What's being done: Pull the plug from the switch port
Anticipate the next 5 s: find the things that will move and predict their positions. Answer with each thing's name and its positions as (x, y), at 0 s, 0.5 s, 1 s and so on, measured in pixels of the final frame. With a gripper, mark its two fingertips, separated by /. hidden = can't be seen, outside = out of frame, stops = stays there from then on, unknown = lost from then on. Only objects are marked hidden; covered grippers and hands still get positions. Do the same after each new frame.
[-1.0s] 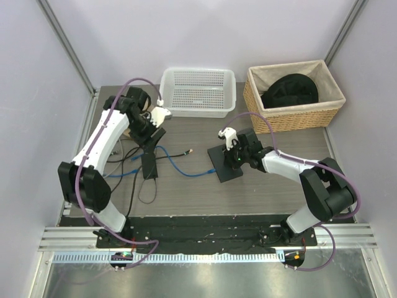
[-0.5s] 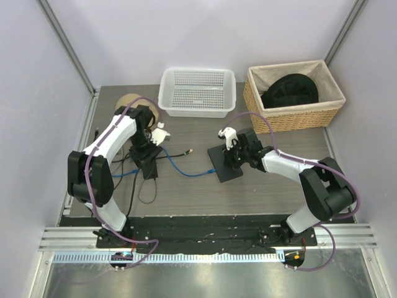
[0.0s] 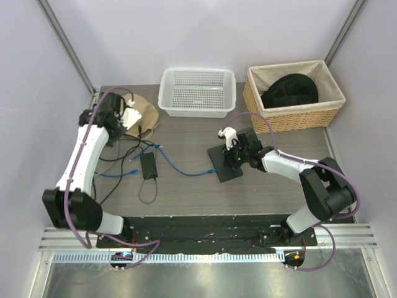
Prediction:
black ethernet cable: (118, 151) (111, 151) (113, 166) (109, 173) (93, 172) stops
robot's left gripper: (106, 141)/(106, 141) (104, 140)/(104, 140) (85, 129)/(97, 133) (170, 122)/(181, 128) (195, 155)/(201, 157) (210, 146)/(215, 149) (206, 153)/(210, 155) (209, 164)/(213, 165) (213, 170)/(216, 171) stops
robot's right gripper: (225, 163)/(225, 163) (225, 163)/(225, 163) (225, 162)/(225, 162) (226, 161)/(226, 161) (237, 150)/(237, 150) (239, 155)/(239, 155) (237, 157)/(237, 157) (235, 163)/(235, 163) stops

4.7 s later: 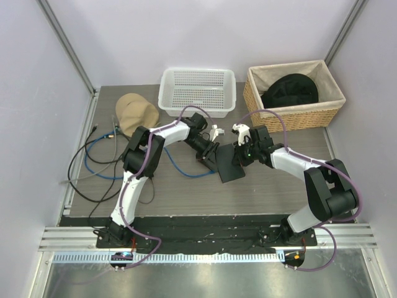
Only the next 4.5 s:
blue ethernet cable: (172, 161) (172, 162) (172, 162) (170, 165) (168, 168) (167, 170) (167, 171) (167, 171) (165, 170) (128, 129)
robot's left gripper: (215, 171)/(217, 171) (216, 171)/(216, 171) (215, 170)/(215, 170) (214, 172)/(214, 172) (209, 177)/(209, 177) (198, 172)/(198, 172) (151, 135)/(157, 140) (175, 156)/(183, 170) (168, 172)/(165, 190) (115, 120)/(129, 128)
robot's right gripper: (233, 162)/(233, 162) (233, 162)/(233, 162) (233, 161)/(233, 161) (233, 161)/(233, 161) (233, 161)/(233, 161) (233, 161)/(233, 161) (234, 162)/(234, 162) (223, 148)/(232, 143) (223, 151)/(232, 147) (227, 150)/(236, 145)

